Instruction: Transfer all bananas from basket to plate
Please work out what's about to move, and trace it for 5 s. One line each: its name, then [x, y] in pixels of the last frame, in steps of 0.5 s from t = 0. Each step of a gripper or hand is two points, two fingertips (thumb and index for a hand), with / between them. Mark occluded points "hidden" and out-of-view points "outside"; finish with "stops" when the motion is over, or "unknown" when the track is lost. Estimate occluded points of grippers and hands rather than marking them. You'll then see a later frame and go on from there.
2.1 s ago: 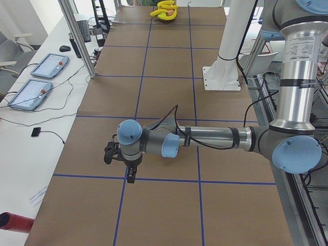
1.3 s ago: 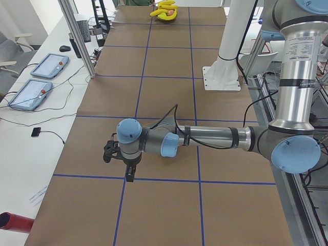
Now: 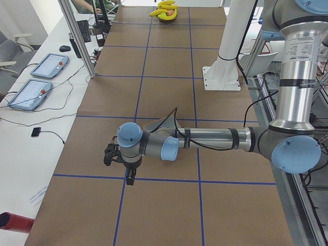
human hand on the left: [98, 12]/[102, 11] [80, 14]/[81, 17] [73, 18]/[76, 21] [70, 23]/[72, 25] [69, 31]/[70, 34] [69, 39]/[67, 42] [69, 43]/[67, 46] stops
robot's right gripper: [156, 2]/outside [157, 1]/outside outside outside [168, 0]/outside [170, 2]/outside [170, 2]/outside [171, 3]/outside stops

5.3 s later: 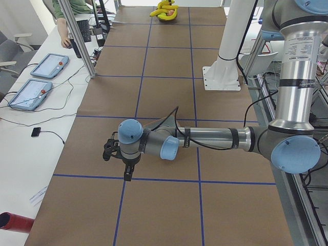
curved yellow banana: [165, 3] hidden hidden hidden hidden hidden [134, 35] [137, 37] [142, 40] [147, 42] [148, 42]
human hand on the left: [71, 44]/[68, 48] [71, 44]/[68, 48] [71, 44]/[68, 48] [71, 44]/[68, 48] [71, 44]/[68, 48] [71, 44]/[68, 48] [71, 44]/[68, 48] [74, 38]/[73, 41] [78, 30]/[80, 32] [83, 22]/[86, 23] [78, 29]/[80, 31]
robot's left gripper: [130, 177]/[134, 159] [129, 177]/[134, 159] [129, 176]/[134, 159] [129, 177]/[133, 159] [122, 169]/[126, 151] [115, 157]/[118, 140] [116, 122]/[117, 108] [127, 91]/[126, 78] [136, 70]/[133, 57] [146, 59]/[142, 46] [150, 53]/[146, 41]
robot's right gripper: [171, 5]/[171, 2] [170, 5]/[170, 3] [168, 3]/[168, 2] outside outside [137, 17]/[137, 15] [141, 36]/[141, 34] [149, 43]/[149, 42] [154, 45]/[155, 44] [157, 46]/[157, 45] [157, 46]/[157, 45]

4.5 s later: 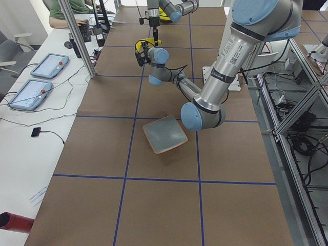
human hand on the left: [83, 21]/[87, 22] [78, 30]/[80, 32] [73, 39]/[72, 42] [70, 43]/[68, 47] [70, 43]/[68, 46] [71, 35]/[71, 39] [71, 37]/[71, 40] [70, 43]/[68, 47] [71, 43]/[68, 47] [71, 39]/[70, 43] [71, 35]/[71, 39]
robot's left gripper: [147, 58]/[142, 46] [151, 52]/[146, 40] [152, 49]/[148, 37] [152, 48]/[147, 36] [150, 49]/[146, 37] [149, 48]/[144, 36] [147, 47]/[143, 37] [147, 46]/[144, 37] [146, 45]/[144, 39] stops
robot's right gripper: [157, 46]/[157, 45] [157, 46]/[157, 45] [159, 45]/[159, 44] [160, 45]/[160, 44] [161, 44]/[161, 43] [162, 44]/[162, 43] [162, 44]/[162, 43] [162, 44]/[162, 43] [162, 44]/[162, 43] [161, 43]/[162, 42] [160, 41]/[161, 40]

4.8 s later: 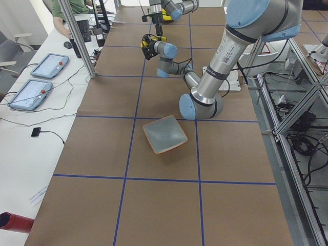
curved yellow banana: [153, 40] hidden hidden hidden [160, 122] [162, 128] [164, 133] stops
human hand on the left: [71, 34]/[72, 37] [71, 38]/[70, 41] [71, 42]/[69, 46] [71, 41]/[68, 45] [70, 38]/[69, 42] [70, 37]/[69, 41] [70, 37]/[69, 41] [69, 38]/[67, 42] [66, 34]/[63, 38] [62, 27]/[58, 30] [59, 22]/[54, 25]
robot's left gripper: [146, 45]/[144, 40] [144, 52]/[142, 47] [138, 72]/[135, 67] [143, 95]/[141, 89] [151, 127]/[149, 121] [156, 138]/[154, 132] [155, 137]/[153, 131] [152, 138]/[149, 127] [145, 145]/[145, 132] [144, 145]/[146, 132] [142, 143]/[144, 129]
robot's right gripper: [161, 42]/[162, 41] [158, 37]/[160, 36] [152, 25]/[154, 25] [147, 23]/[148, 21] [145, 22]/[145, 19] [144, 22]/[145, 19] [144, 22]/[144, 19] [143, 21]/[144, 18] [146, 18]/[145, 15] [151, 10]/[149, 5] [152, 9]/[150, 4]

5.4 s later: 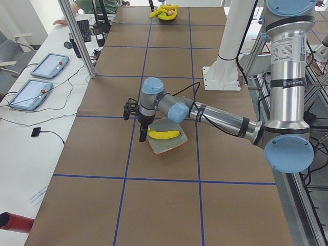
yellow banana: [158, 12] [158, 12] [158, 12] [158, 12] [158, 12] [158, 12] [158, 12] [158, 12] [157, 12] [154, 10] [148, 5]
robot's left gripper: [141, 141]/[143, 127] [139, 139]/[141, 126] [138, 138]/[140, 124] [138, 137]/[140, 123] stops
robot's right gripper: [153, 12]/[151, 7] [154, 13]/[152, 8] [155, 13]/[152, 8] [156, 14]/[153, 8] [157, 14]/[154, 9] [157, 15]/[154, 10] [157, 15]/[154, 10] [157, 16]/[154, 11] [156, 15]/[155, 13] [155, 12]/[154, 10] [150, 4]/[149, 2]

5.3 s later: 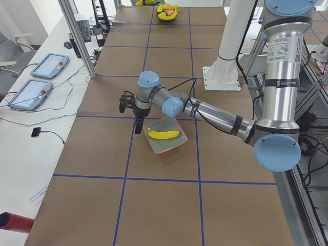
yellow banana: [145, 2] [136, 14] [138, 25] [140, 36] [147, 44] [150, 47] [150, 47] [151, 46] stops
robot's left gripper: [137, 133]/[138, 120] [132, 121]/[133, 107] [138, 91]/[137, 78] [150, 71]/[147, 58] [157, 61]/[155, 49] [163, 58]/[161, 45] [168, 56]/[166, 43] [168, 52]/[167, 39] stops
robot's right gripper: [145, 4]/[144, 2] [136, 16]/[136, 14] [135, 32]/[136, 30] [141, 39]/[141, 38] [150, 48]/[148, 47] [152, 50]/[150, 49] [152, 49]/[150, 49] [152, 48]/[150, 48] [153, 47]/[151, 47] stops

